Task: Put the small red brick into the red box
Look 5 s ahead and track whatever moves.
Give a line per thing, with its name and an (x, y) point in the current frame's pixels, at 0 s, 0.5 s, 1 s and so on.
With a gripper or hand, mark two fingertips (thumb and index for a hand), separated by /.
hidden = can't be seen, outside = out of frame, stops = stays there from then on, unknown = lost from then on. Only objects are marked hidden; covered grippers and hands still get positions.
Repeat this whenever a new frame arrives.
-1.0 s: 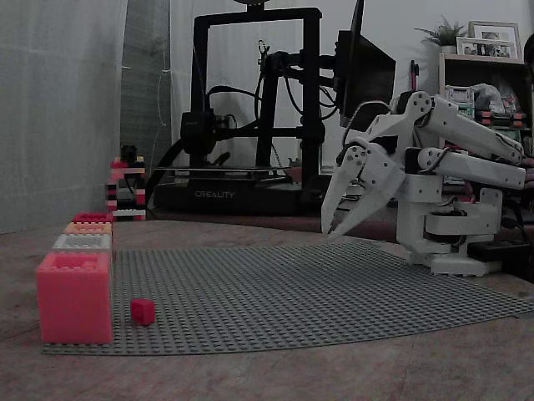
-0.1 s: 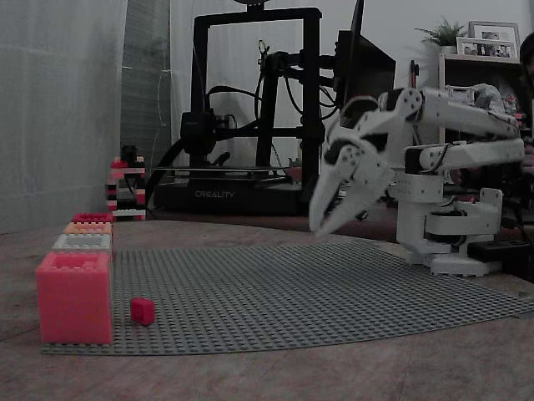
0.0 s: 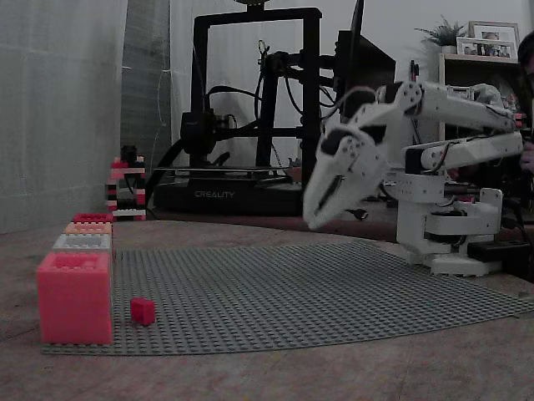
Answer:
small red brick: (143, 312) (143, 312) (143, 312) (143, 312) (143, 312) (143, 312) (143, 312) (143, 312) (145, 309) (131, 253) (113, 185)
human hand: (522, 154)/(522, 145) (506, 126)/(505, 119) (490, 129)/(488, 123) (492, 124)/(484, 129) (489, 129)/(481, 135) (488, 134)/(480, 139) (487, 135)/(478, 140) (486, 135)/(477, 142) (486, 136)/(478, 141) (483, 133)/(475, 139) (479, 129)/(472, 136)
gripper: (306, 222)/(306, 222) (245, 189)/(245, 189) (209, 233)/(203, 229) (192, 258)/(177, 253) (182, 280)/(163, 276) (173, 302)/(154, 298) (165, 313)/(145, 308) (158, 320)/(140, 316) (152, 322)/(146, 320) (153, 250)/(147, 247) (114, 164)/(109, 159)

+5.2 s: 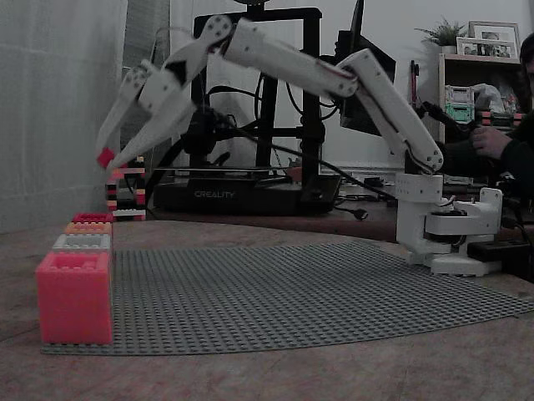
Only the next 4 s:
small red brick: (105, 157) (101, 181) (102, 188) (101, 191) hidden hidden hidden hidden hidden
human hand: (477, 128)/(471, 135) (473, 132)/(466, 139) (471, 135)/(464, 142) (471, 135)/(464, 141) (477, 129)/(470, 134) (509, 126)/(503, 132) (522, 145)/(518, 150) outside outside
gripper: (105, 168)/(100, 164) (98, 190)/(95, 186) (107, 202)/(104, 198) (100, 202)/(97, 197) (101, 209)/(98, 205) (167, 162)/(166, 162) (305, 212)/(304, 211) (323, 220)/(323, 220) (330, 234)/(330, 234)

